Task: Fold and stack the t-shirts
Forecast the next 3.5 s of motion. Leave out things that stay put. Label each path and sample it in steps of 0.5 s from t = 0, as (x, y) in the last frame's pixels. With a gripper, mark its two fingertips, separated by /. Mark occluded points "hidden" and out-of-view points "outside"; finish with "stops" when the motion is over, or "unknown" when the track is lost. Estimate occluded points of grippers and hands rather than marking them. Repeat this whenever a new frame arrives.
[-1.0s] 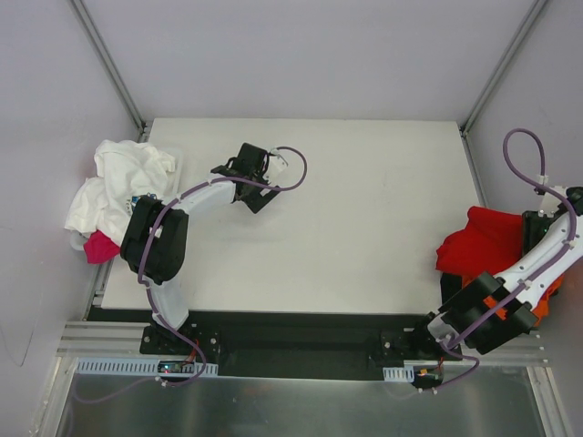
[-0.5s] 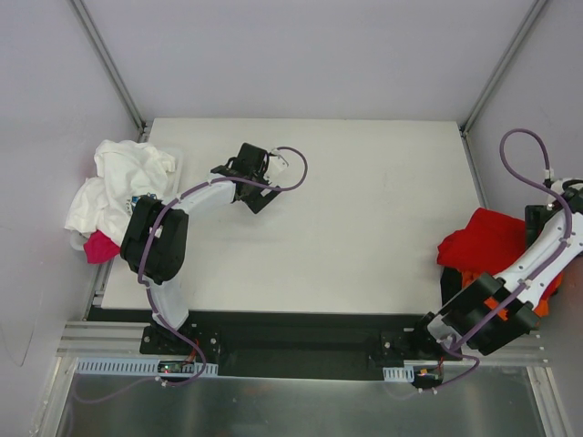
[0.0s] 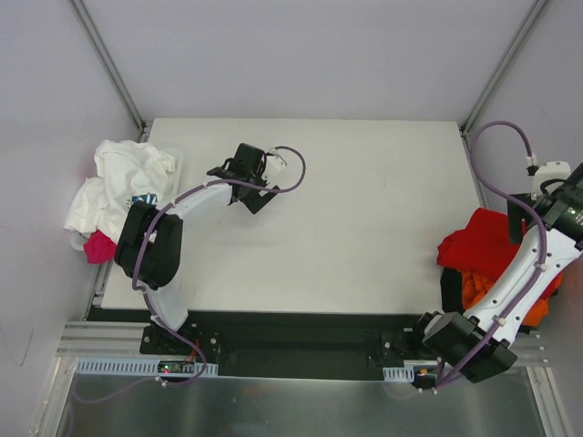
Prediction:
robot's left gripper: (238, 181)/(257, 203) (236, 182)/(255, 205) (235, 185)/(254, 208) (234, 186)/(254, 208) (226, 174)/(250, 194) (192, 169)/(223, 181) (194, 177)/(225, 188) (197, 181)/(228, 192)
robot's right gripper: (522, 238)/(564, 236) (489, 270)/(522, 270) (491, 279)/(523, 279) (503, 257)/(541, 256) (457, 239)/(494, 233) (406, 220)/(437, 208) (386, 219)/(414, 205) (389, 216)/(418, 202)

